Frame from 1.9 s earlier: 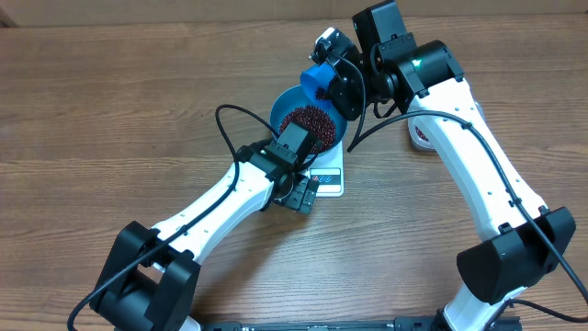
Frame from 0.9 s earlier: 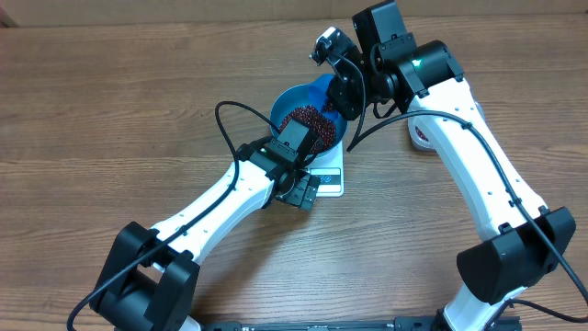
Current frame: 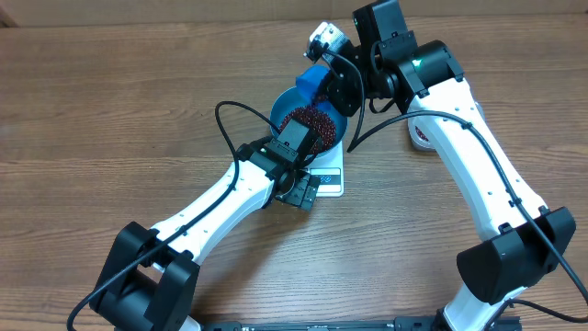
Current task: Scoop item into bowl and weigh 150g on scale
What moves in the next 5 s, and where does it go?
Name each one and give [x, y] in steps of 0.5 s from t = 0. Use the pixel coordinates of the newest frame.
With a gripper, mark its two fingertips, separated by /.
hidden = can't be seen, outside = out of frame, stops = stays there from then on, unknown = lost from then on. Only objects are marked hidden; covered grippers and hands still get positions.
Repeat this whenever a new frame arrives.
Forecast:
blue measuring scoop: [318, 84] [320, 83] [322, 82] [323, 82] [337, 78] [377, 73] [419, 85] [464, 111] [469, 113] [471, 112] [474, 111]
robot's left gripper: [265, 180]/[305, 194] [265, 180]/[305, 194] [265, 180]/[305, 194] [265, 180]/[305, 194] [265, 180]/[305, 194] [282, 145]/[326, 159] [272, 119]/[317, 134] [268, 147]/[313, 163] [278, 175]/[322, 191] [270, 183]/[314, 195] [273, 182]/[316, 193]
robot's right gripper: [324, 89]/[324, 89] [327, 83]/[327, 83] [329, 84]/[329, 84] [330, 86]/[330, 86] [328, 80]/[328, 80] [385, 65]/[385, 65] [438, 78]/[438, 78] [469, 101]/[469, 101] [473, 104]/[473, 104] stops

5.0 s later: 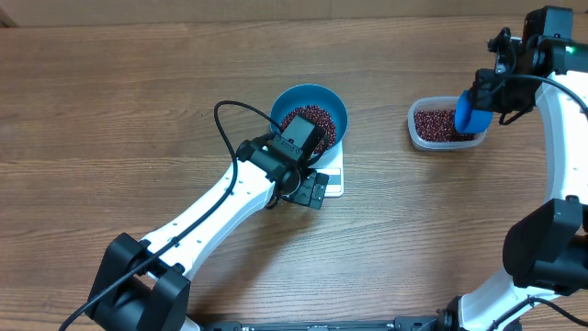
blue measuring scoop: [474, 111] [463, 121] [444, 121] [451, 120] [443, 108] [432, 93] [410, 82] [349, 88] [330, 85] [322, 86] [320, 86]
robot's right gripper: [477, 101]/[477, 101] [461, 110]/[461, 110] [437, 116]/[437, 116] [445, 114]/[445, 114] [457, 113]/[457, 113] [464, 91]/[464, 91] [427, 78]/[427, 78] [359, 83]/[359, 83] [337, 84]/[337, 84] [333, 87]/[333, 87] [328, 89]/[328, 89]

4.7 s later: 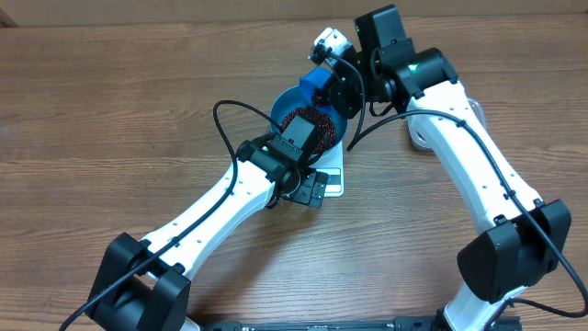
blue measuring scoop: [320, 86] [320, 85] [320, 85] [317, 87] [315, 89] [345, 81] [376, 72] [419, 87] [471, 116] hidden hidden
robot's right gripper: [327, 90]/[327, 90] [328, 90]/[328, 90] [324, 93]/[324, 93] [323, 93]/[323, 93] [322, 93]/[322, 93] [322, 91]/[322, 91] [374, 65]/[374, 65] [451, 85]/[451, 85] [469, 103]/[469, 103] [452, 91]/[452, 91] [444, 90]/[444, 90]

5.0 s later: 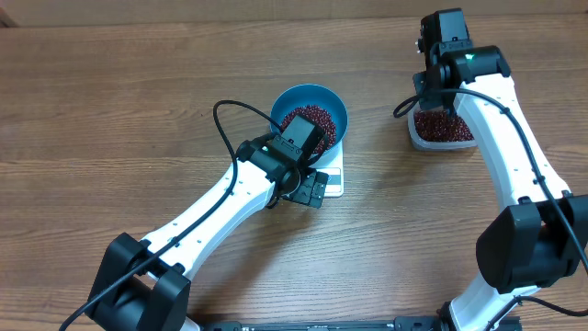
blue measuring scoop: hidden hidden [339, 79] [332, 90] [325, 101] [319, 111] [316, 118] [308, 117] [307, 113] [310, 107] [305, 113]
robot's right gripper: [444, 90]/[444, 90] [385, 60]/[385, 60] [338, 79]/[338, 79] [327, 90]/[327, 90] [326, 100]/[326, 100] [327, 108]/[327, 108] [322, 114]/[322, 114] [312, 115]/[312, 115] [319, 103]/[319, 103] [325, 99]/[325, 99] [313, 108]/[313, 108]

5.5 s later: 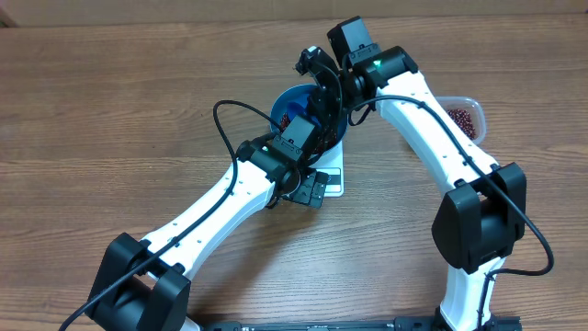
blue measuring scoop: [305, 113] [311, 99] [322, 98] [341, 89] [354, 91] [365, 99] [366, 101] [359, 90] [328, 96] [320, 100] [318, 106]
robot's right gripper: [311, 109]/[311, 109] [315, 95]/[315, 95] [331, 91]/[331, 91] [351, 79]/[351, 79] [385, 75]/[385, 75] [387, 96]/[387, 96] [389, 100]/[389, 100] [385, 81]/[385, 81] [338, 86]/[338, 86] [327, 93]/[327, 93] [324, 98]/[324, 98]

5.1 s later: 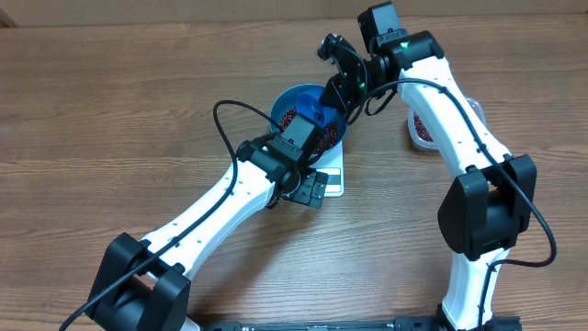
blue measuring scoop: [318, 108] [311, 109] [304, 117] [302, 118] [305, 109] [305, 101] [309, 97] [349, 98] [397, 99] [445, 100] [458, 114]
robot's right gripper: [323, 101]/[323, 101] [318, 109]/[318, 109] [313, 119]/[313, 119] [312, 119]/[312, 119] [322, 105]/[322, 105] [322, 101]/[322, 101] [324, 97]/[324, 97] [366, 74]/[366, 74] [418, 73]/[418, 73] [458, 99]/[458, 99] [469, 113]/[469, 113]

